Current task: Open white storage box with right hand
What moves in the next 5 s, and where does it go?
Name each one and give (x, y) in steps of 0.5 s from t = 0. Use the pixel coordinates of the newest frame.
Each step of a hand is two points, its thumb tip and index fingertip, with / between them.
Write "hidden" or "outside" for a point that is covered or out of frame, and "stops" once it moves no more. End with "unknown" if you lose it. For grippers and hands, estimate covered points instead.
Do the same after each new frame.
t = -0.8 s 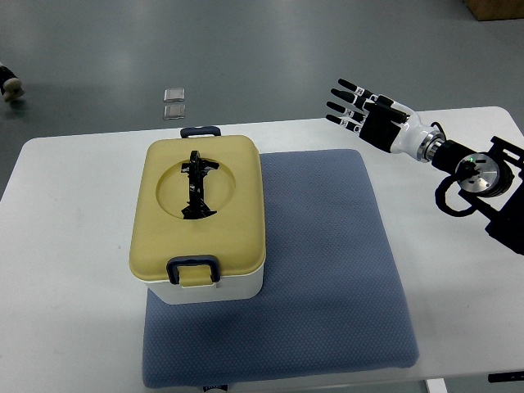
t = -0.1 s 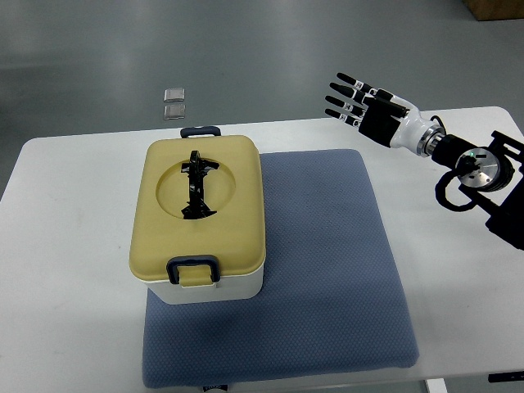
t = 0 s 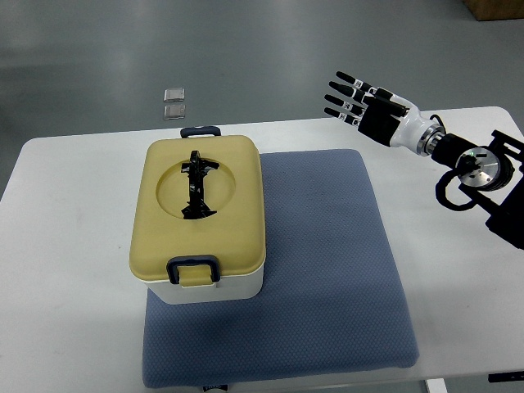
right robot hand: (341, 89)/(337, 73) (330, 79)/(325, 59) (300, 86)/(279, 40) (267, 101)/(226, 36) (229, 147)/(152, 97) (228, 189)/(149, 164) (232, 203)/(156, 188) (223, 201)/(152, 188) (208, 196)/(145, 186) (202, 189)/(161, 191) (196, 183)/(172, 191)

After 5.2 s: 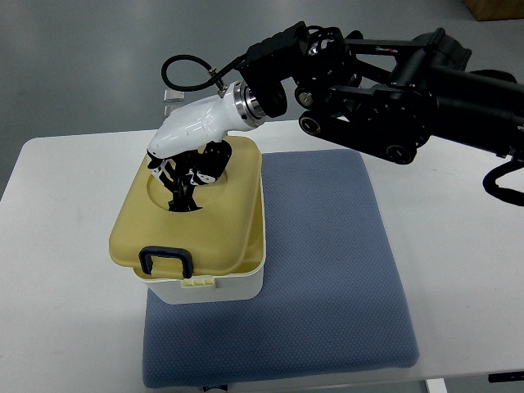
yellow box lid with black handle: (188, 201) (203, 170) (218, 139) (233, 108) (291, 131) (334, 150) (350, 161) (345, 186) (337, 203) (333, 214) (333, 214)
right robot hand: (192, 181)/(175, 191) (212, 140)/(192, 148) (231, 100)/(208, 106) (250, 59)/(224, 64) (309, 89)/(288, 92) (355, 114)/(337, 116) (375, 129)/(356, 129) (369, 156)/(348, 156) (351, 179)/(325, 177) (348, 197)/(298, 172) (343, 182)/(289, 146)

